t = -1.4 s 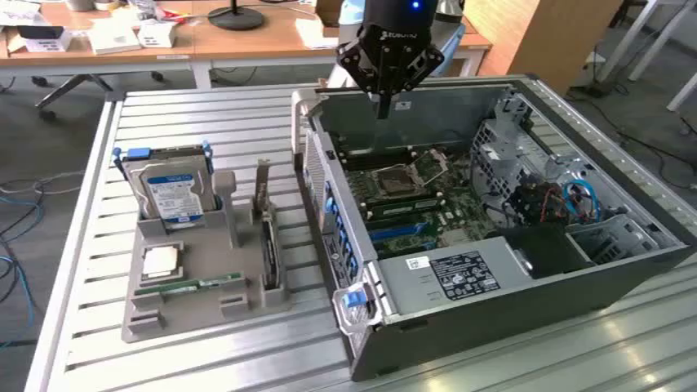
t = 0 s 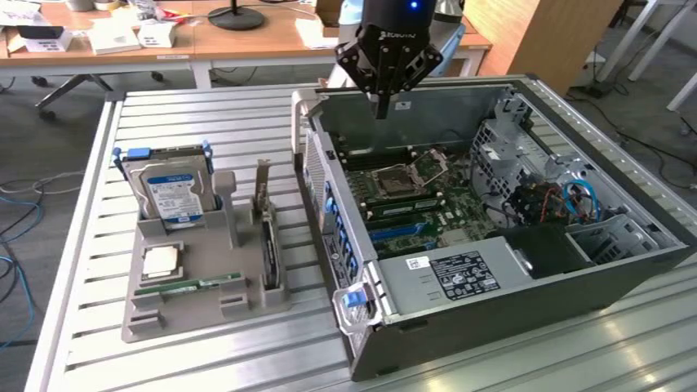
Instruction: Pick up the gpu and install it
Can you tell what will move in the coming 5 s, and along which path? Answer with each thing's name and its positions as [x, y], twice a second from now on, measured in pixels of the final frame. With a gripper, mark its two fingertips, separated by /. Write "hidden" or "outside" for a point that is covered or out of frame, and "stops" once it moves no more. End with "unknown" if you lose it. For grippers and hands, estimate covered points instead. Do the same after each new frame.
gripper: [378, 113]/[378, 113] [374, 113]/[374, 113] [367, 114]/[367, 114] [359, 115]/[358, 115] [351, 115]/[350, 115] [343, 116]/[342, 116] [333, 117]/[333, 117] [323, 117]/[323, 117] [314, 118]/[314, 118] [305, 118]/[305, 118] [296, 119]/[296, 119]

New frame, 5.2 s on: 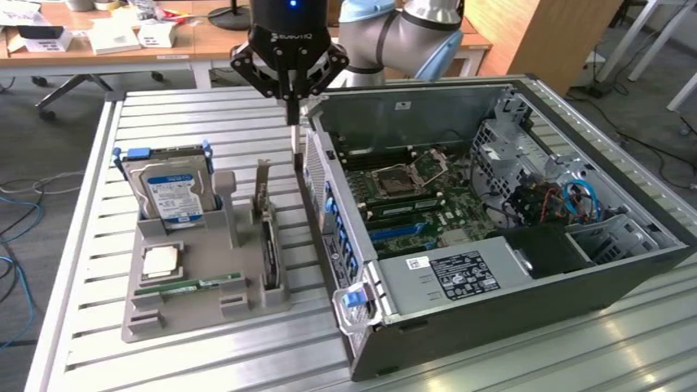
gripper: [293, 119]/[292, 119] [283, 120]/[283, 120] [274, 121]/[273, 121] [270, 122]/[270, 122] [270, 122]/[270, 122] [270, 125]/[269, 126] [268, 130]/[268, 130] [267, 135]/[266, 135] [265, 141]/[264, 141] [263, 147]/[263, 147] [263, 153]/[262, 153]

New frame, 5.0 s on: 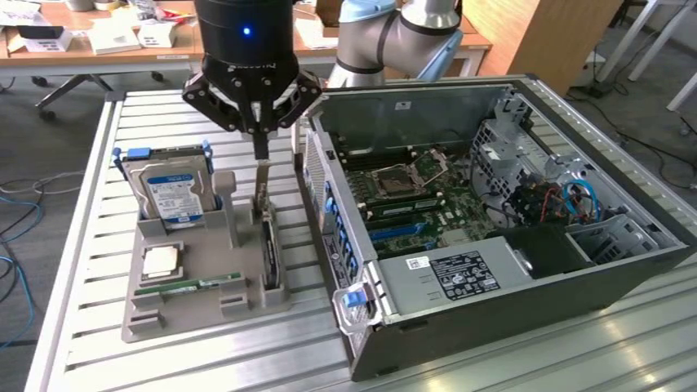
gripper: [263, 153]/[262, 153] [263, 157]/[262, 157] [263, 158]/[262, 158] [263, 158]/[262, 158] [263, 158]/[262, 158] [270, 157]/[255, 158] [278, 156]/[247, 158] [280, 157]/[245, 159] [280, 162]/[246, 165] [280, 168]/[247, 171] [281, 174]/[248, 176]

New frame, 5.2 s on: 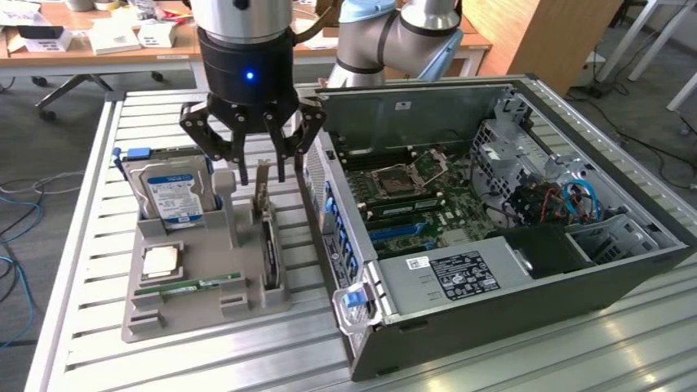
gripper: [281, 176]/[248, 179] [281, 181]/[249, 184] [281, 186]/[249, 189] [281, 191]/[250, 194] [282, 196]/[251, 199] [282, 201]/[252, 204] [282, 205]/[252, 208] [282, 210]/[253, 213] [283, 214]/[253, 217] [283, 218]/[254, 221] [283, 220]/[254, 224]

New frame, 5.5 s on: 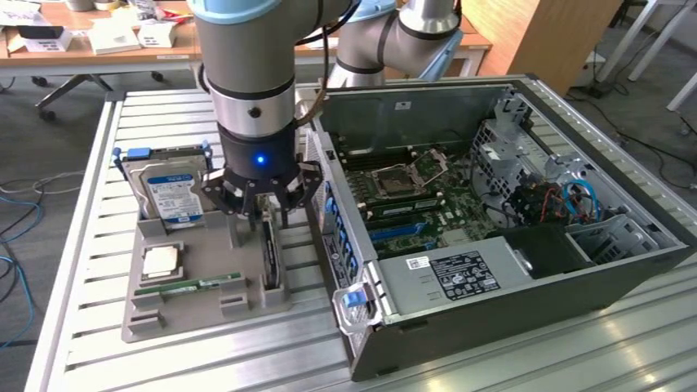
gripper: [284, 220]/[256, 224] [285, 223]/[257, 226] [285, 227]/[257, 230] [285, 231]/[258, 234] [285, 232]/[258, 235] stops

